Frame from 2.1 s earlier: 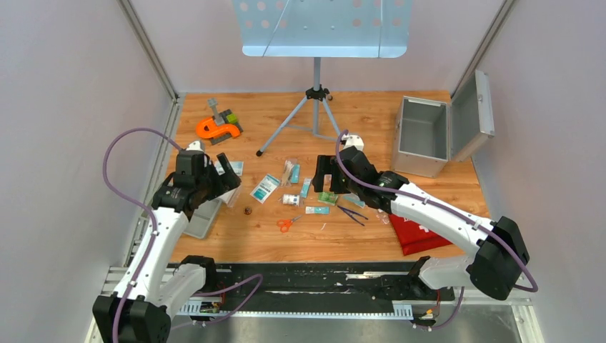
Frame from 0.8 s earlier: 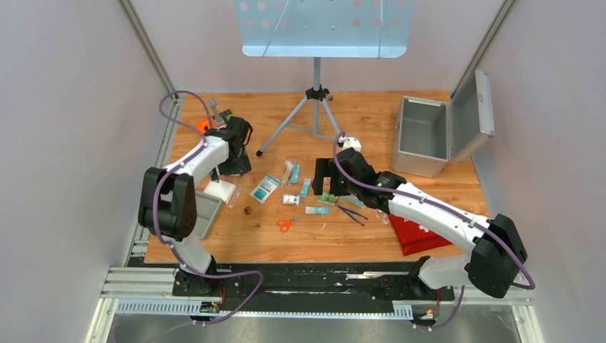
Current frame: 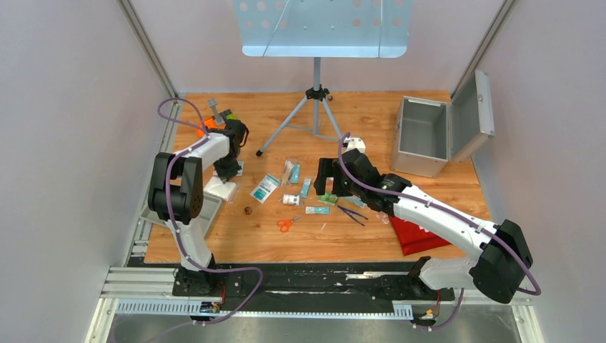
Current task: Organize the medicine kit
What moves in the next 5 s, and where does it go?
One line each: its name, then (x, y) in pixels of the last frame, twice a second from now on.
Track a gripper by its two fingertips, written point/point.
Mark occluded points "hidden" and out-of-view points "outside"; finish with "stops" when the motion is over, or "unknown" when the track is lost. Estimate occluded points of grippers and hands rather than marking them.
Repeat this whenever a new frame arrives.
red first aid pouch: (421, 229) (421, 229) (421, 229) (421, 229) (421, 229) (422, 225) (422, 223) (422, 223) (422, 223) (422, 222) (424, 205)
white gauze pack: (221, 190) (242, 190) (264, 190) (270, 192) stops
robot's left gripper: (224, 181)/(225, 181) (229, 171)/(229, 171) (268, 177)/(268, 177) (264, 174)/(278, 176) (269, 173)/(283, 174) (269, 172)/(283, 173) (269, 171)/(284, 173) (270, 169)/(285, 171) (270, 170)/(285, 171) (271, 171)/(285, 173) (274, 162)/(289, 163)
robot's right gripper: (315, 184)/(343, 184) (316, 183)/(344, 183) (330, 179)/(359, 180) (375, 178)/(401, 195) (409, 211)/(419, 239) (406, 228)/(409, 239) (411, 228)/(412, 229) (417, 211)/(422, 232) (416, 229)/(418, 249) (416, 241)/(416, 242) (430, 216)/(430, 217)

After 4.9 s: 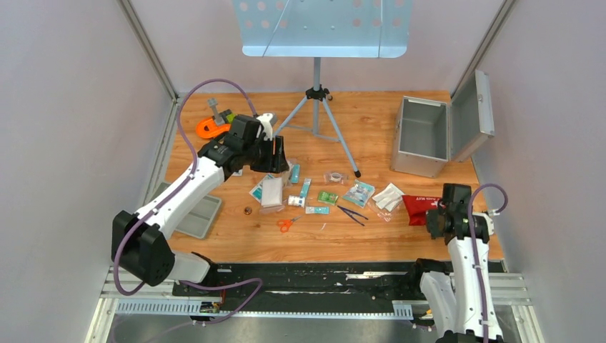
red first aid pouch: (431, 210) (382, 170) (343, 174) (323, 181) (324, 181) (325, 186) (317, 188) (313, 189) (312, 188) (312, 187) (316, 184)
robot's left gripper: (274, 167)/(288, 168) (275, 154)/(295, 156) (282, 157)/(297, 158) (305, 171)/(323, 171) (310, 172)/(316, 172) (314, 180)/(314, 180) (316, 180)/(316, 180) (311, 180)/(311, 180) (310, 179)/(310, 179) (308, 178)/(308, 178) (303, 179)/(312, 180)
robot's right gripper: (428, 221)/(428, 222) (396, 184)/(397, 185) (341, 192)/(342, 191) (335, 187)/(336, 187) (335, 186)/(336, 186) (326, 183)/(350, 183) (317, 179)/(338, 179) (313, 185)/(331, 187) (313, 187)/(325, 190) (310, 187)/(320, 189) (325, 181)/(326, 181)

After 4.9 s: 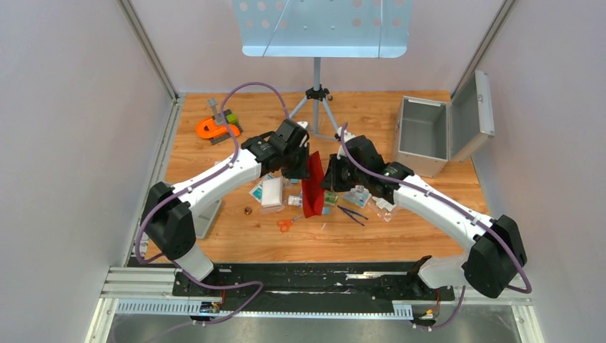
red first aid pouch: (313, 185) (325, 179) (334, 176) (332, 177) (330, 177) (333, 177) stops
robot's left gripper: (309, 178)/(309, 178) (293, 174)/(311, 178) (303, 170)/(324, 171) (320, 177)/(333, 179) (313, 175)/(318, 176) (313, 175)/(331, 179) (274, 170)/(289, 171) (268, 190)/(283, 193) (274, 191)/(275, 191) (266, 183)/(279, 186) (266, 190)/(280, 191)
robot's right gripper: (321, 185)/(322, 185) (333, 178)/(333, 178) (340, 176)/(341, 176) (337, 175)/(338, 175) (341, 177)/(342, 178) stops

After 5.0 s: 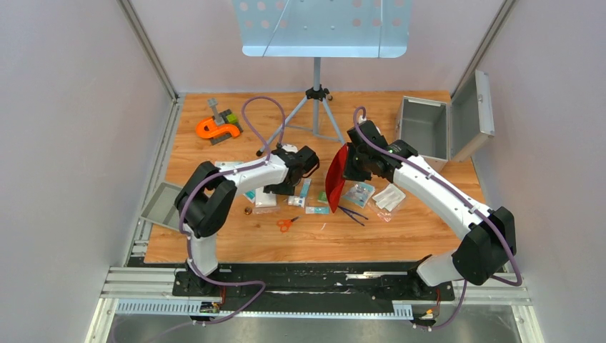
red first aid pouch: (337, 176) (337, 176) (337, 176) (332, 176) (331, 178) (330, 178) (328, 178) (324, 177) (320, 175) (329, 174) (356, 167)
white gauze pack: (265, 195) (265, 193) (264, 189) (311, 150) (331, 165) (329, 169) (327, 171) (324, 172) (321, 174) (328, 177) (355, 169)
robot's left gripper: (266, 190)/(279, 192) (269, 191)/(270, 191) (269, 177)/(269, 177) (311, 148)/(311, 148) (333, 163)/(333, 163) (329, 168)/(329, 168) (328, 170)/(328, 170) (327, 171)/(327, 171) (322, 176)/(325, 175) (316, 170)/(332, 168) (310, 172)/(327, 174)
robot's right gripper: (343, 177)/(344, 177) (343, 177)/(344, 177) (343, 176)/(344, 176) (338, 176)/(339, 177) (336, 177)/(337, 177) (335, 177)/(336, 178) (333, 178)/(334, 178) (328, 173)/(329, 173) (326, 170)/(327, 170) (337, 173)/(338, 173) (366, 165)/(367, 165)

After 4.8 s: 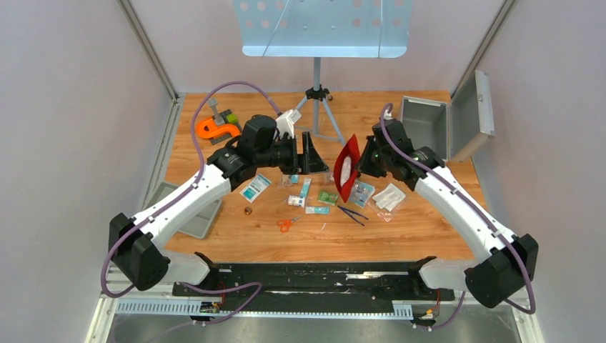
red first aid pouch: (347, 169) (374, 164) (373, 166) (371, 168) (369, 170) (367, 171) (352, 174) (341, 174) (337, 174) (335, 174) (332, 173)
white gauze pack: (346, 171) (373, 165) (372, 167) (370, 169) (368, 171) (366, 172) (351, 175) (340, 176) (336, 176) (334, 176) (331, 176)
small green box: (328, 198) (328, 198) hidden hidden hidden hidden (322, 152) (333, 159) (335, 166) (333, 172) (330, 176)
robot's left gripper: (312, 169)/(329, 169) (312, 184)/(328, 193) (320, 181)/(332, 197) (324, 185)/(332, 203) (324, 188)/(330, 202) (324, 187)/(329, 194) (314, 151)/(321, 154) (337, 160)/(341, 159) (340, 163)/(343, 161) (336, 167)/(340, 165) (328, 173)/(342, 170)
robot's right gripper: (356, 167)/(357, 167) (380, 164)/(381, 165) (379, 169)/(380, 169) (378, 169)/(379, 170) (377, 169)/(378, 170) (376, 170)/(377, 170) (360, 172)/(360, 172) (347, 172)/(348, 172) (340, 169)/(341, 169) stops

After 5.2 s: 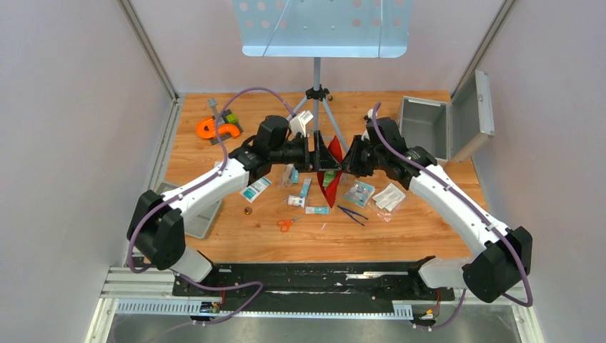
robot's left gripper: (327, 169)/(340, 167) (314, 166)/(328, 166) (309, 184)/(317, 185) (316, 186)/(316, 186) (319, 178)/(319, 178) (308, 180)/(308, 180) (312, 180)/(312, 180) (315, 183)/(315, 183) (316, 187)/(322, 189) (268, 171)/(292, 171) (236, 207)/(257, 202)
robot's right gripper: (338, 168)/(339, 169) (333, 177)/(334, 178) (333, 177)/(334, 177) (335, 177)/(335, 177) (338, 178)/(339, 178) (343, 180)/(344, 180) (332, 177)/(333, 177) stops

